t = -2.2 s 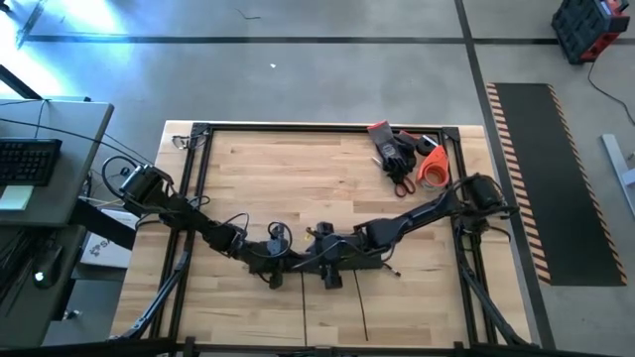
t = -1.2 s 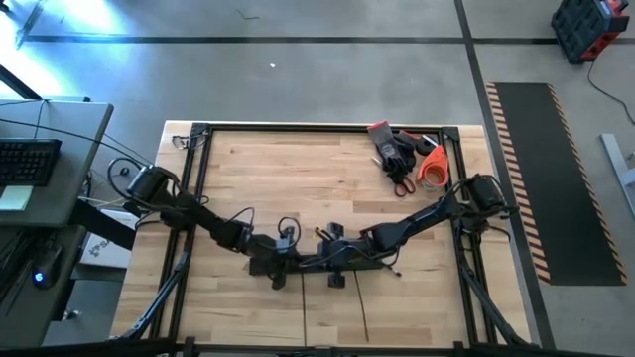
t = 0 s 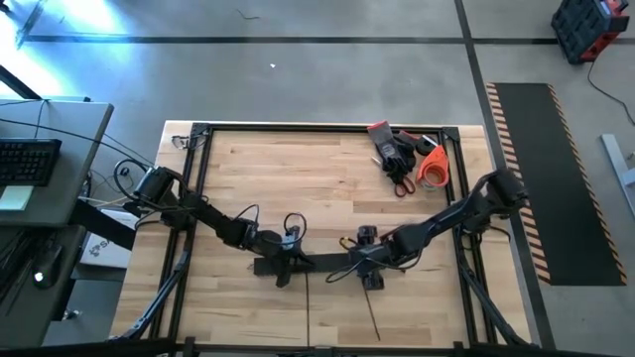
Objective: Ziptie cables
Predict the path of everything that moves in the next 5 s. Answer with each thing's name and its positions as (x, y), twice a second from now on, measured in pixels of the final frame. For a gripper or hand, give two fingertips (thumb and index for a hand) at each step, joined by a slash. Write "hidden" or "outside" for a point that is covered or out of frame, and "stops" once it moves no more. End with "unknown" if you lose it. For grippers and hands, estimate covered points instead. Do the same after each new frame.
long black cable duct with cable: (317, 264) (317, 264) (317, 264) (316, 264) (316, 263) (312, 258) (312, 249) (312, 240) (312, 228) (312, 215) (312, 203)
black zip tie: (308, 303) (308, 303) (306, 304) (305, 304) (304, 303) (299, 297) (297, 287) (295, 277) (295, 266) (296, 252) (297, 238)
black zip tie: (368, 300) (367, 298) (368, 301) (369, 302) (368, 300) (363, 296) (360, 291) (358, 283) (357, 270) (357, 255) (356, 239)
human hand on the right: outside outside outside (519, 159)/(522, 172) (410, 62)/(408, 70) (361, 90)/(368, 97) outside outside outside outside outside
robot's left gripper: (310, 266)/(310, 267) (309, 267)/(309, 268) (309, 268)/(309, 268) (309, 267)/(309, 268) (309, 267)/(309, 267) (291, 266)/(291, 266) (279, 266)/(279, 266) (283, 246)/(283, 246) (278, 232)/(278, 232) (275, 208)/(275, 208) (277, 188)/(277, 188)
robot's right gripper: (357, 274)/(355, 249) (356, 270)/(355, 256) (360, 264)/(360, 245) (367, 263)/(367, 262) (358, 252)/(358, 252) (357, 246)/(357, 246) (356, 247)/(356, 247) (350, 227)/(350, 227) (359, 234)/(359, 234) (355, 201)/(355, 201) (354, 193)/(354, 193)

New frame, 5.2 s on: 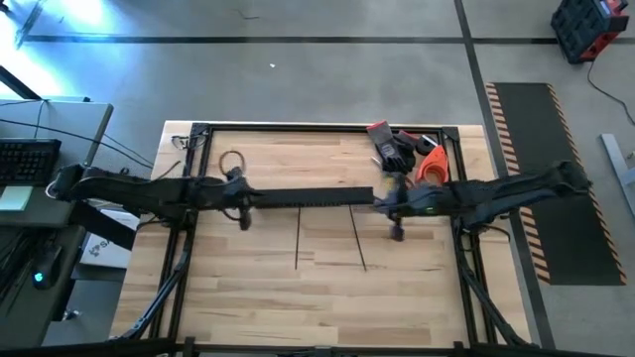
robot's left gripper: (271, 196)/(271, 196) (253, 191)/(253, 191) (256, 193)/(256, 193) (257, 196)/(257, 196) (255, 193)/(255, 193) (249, 187)/(249, 187) (249, 188)/(249, 188) (251, 198)/(251, 198) (251, 203)/(251, 203) stops
robot's right gripper: (367, 206)/(367, 206) (392, 206)/(392, 206) (400, 208)/(400, 208) stops

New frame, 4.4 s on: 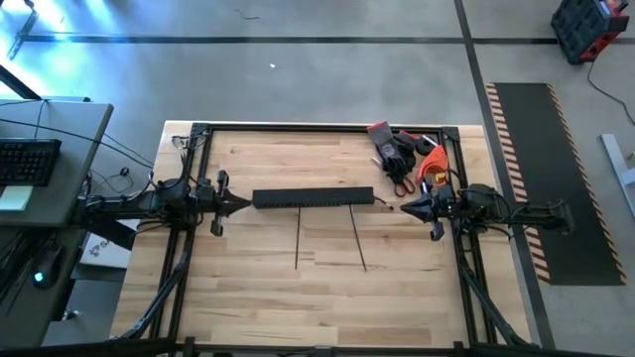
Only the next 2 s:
human hand on the left: outside outside outside (10, 285)/(29, 262) (21, 268)/(43, 247)

